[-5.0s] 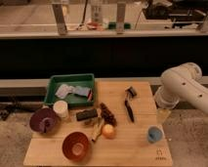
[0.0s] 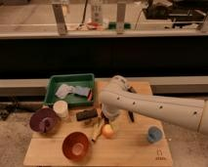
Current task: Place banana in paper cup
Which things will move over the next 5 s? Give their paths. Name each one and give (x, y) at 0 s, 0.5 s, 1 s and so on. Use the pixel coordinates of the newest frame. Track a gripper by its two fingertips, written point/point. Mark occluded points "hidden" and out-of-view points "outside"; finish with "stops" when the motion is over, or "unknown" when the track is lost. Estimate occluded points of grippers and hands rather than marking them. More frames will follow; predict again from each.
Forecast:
orange fruit: (108, 131) (108, 131) (108, 131) (108, 131) (108, 131) (108, 131) (108, 130) (111, 129) (116, 128) (119, 128) (123, 127)
robot's right gripper: (115, 128)/(103, 108) (113, 129)/(100, 110) (111, 132)/(98, 113) (110, 134)/(97, 116) (109, 136)/(97, 119) (106, 134)/(99, 124) (104, 128)/(102, 126) (107, 130)/(102, 123) (117, 134)/(106, 115) (115, 134)/(103, 115) (109, 136)/(94, 120)

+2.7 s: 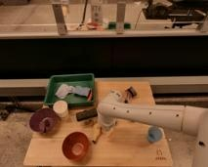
yellow banana: (98, 131) (98, 131) (98, 131) (98, 132) (98, 132) (98, 131) (96, 128) (94, 125) (93, 123) (91, 120) (90, 117)
orange fruit: (108, 131) (108, 130) (113, 129) (117, 128) (121, 127) (123, 127) stops
robot's right gripper: (106, 133)/(100, 125) (103, 128)/(101, 126) (112, 132)/(105, 120) (117, 134)/(106, 115) (113, 134)/(100, 115) (108, 137)/(93, 122) (103, 134)/(95, 127) (102, 130)/(101, 129) (106, 127)/(105, 125) (102, 124)/(101, 123) (100, 119)/(99, 118)

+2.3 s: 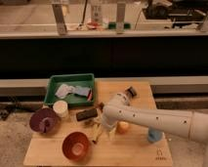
yellow banana: (98, 132) (97, 129) (95, 126) (94, 124) (92, 121) (91, 118) (89, 116) (87, 113) (86, 110) (84, 107) (83, 105)
robot's right gripper: (109, 136)/(94, 120) (105, 136)/(93, 125) (101, 131)/(99, 129) (107, 129)/(104, 125) (101, 125)/(100, 124) (103, 121)/(102, 120) (97, 117)/(96, 116) (92, 112)/(91, 111) (88, 108)/(87, 107) (86, 105)/(85, 104) (85, 103)/(83, 102)

